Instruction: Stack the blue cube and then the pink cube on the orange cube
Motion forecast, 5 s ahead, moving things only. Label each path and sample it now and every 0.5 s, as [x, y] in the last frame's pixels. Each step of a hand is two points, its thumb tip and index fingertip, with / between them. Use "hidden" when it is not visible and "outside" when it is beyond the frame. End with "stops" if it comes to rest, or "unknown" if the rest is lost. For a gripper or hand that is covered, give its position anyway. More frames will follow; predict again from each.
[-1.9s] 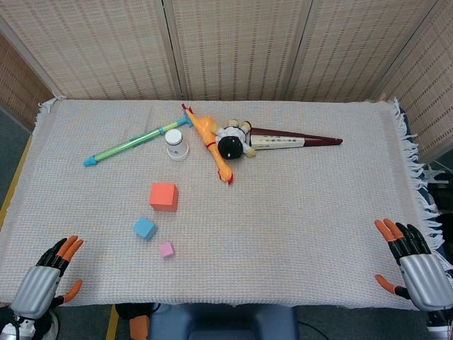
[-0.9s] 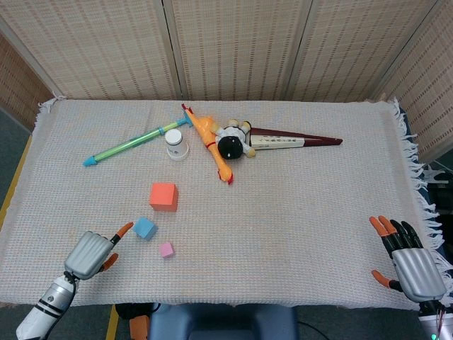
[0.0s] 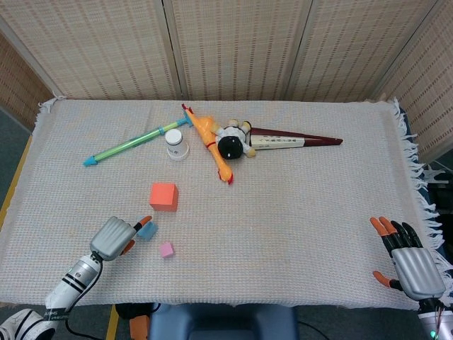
blue cube: [145, 229] [146, 229] [147, 231] [147, 230] [147, 215] [155, 197] [160, 192] [164, 190] [165, 192] stops
left hand: [134, 241]/[151, 217] [137, 239]/[154, 217] [139, 239]/[152, 219] [140, 238]/[150, 219] [142, 223]/[146, 203] [152, 206]/[155, 185] [158, 201]/[159, 180] [161, 200]/[163, 179] [163, 202]/[165, 181] [163, 202]/[167, 178] [164, 206]/[170, 177]

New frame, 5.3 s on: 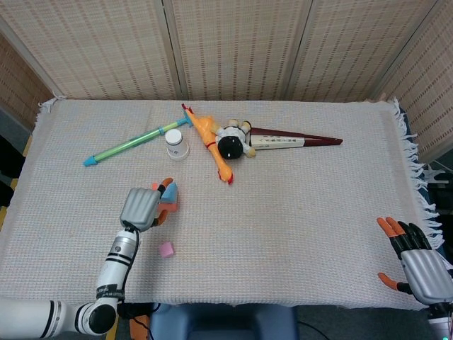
pink cube: [166, 250] [166, 250] [166, 250] [166, 250] [165, 249] [162, 245] [155, 222] [161, 207] [163, 194] [164, 189] [165, 188]
left hand: [166, 211]/[172, 180] [155, 268]/[165, 237] [162, 268]/[171, 240] [166, 261]/[173, 236] [165, 257]/[170, 237] [160, 253]/[165, 237] [153, 230]/[160, 214] [159, 214]/[168, 197] [160, 203]/[169, 186] [161, 198]/[171, 181] [163, 195]/[172, 179]

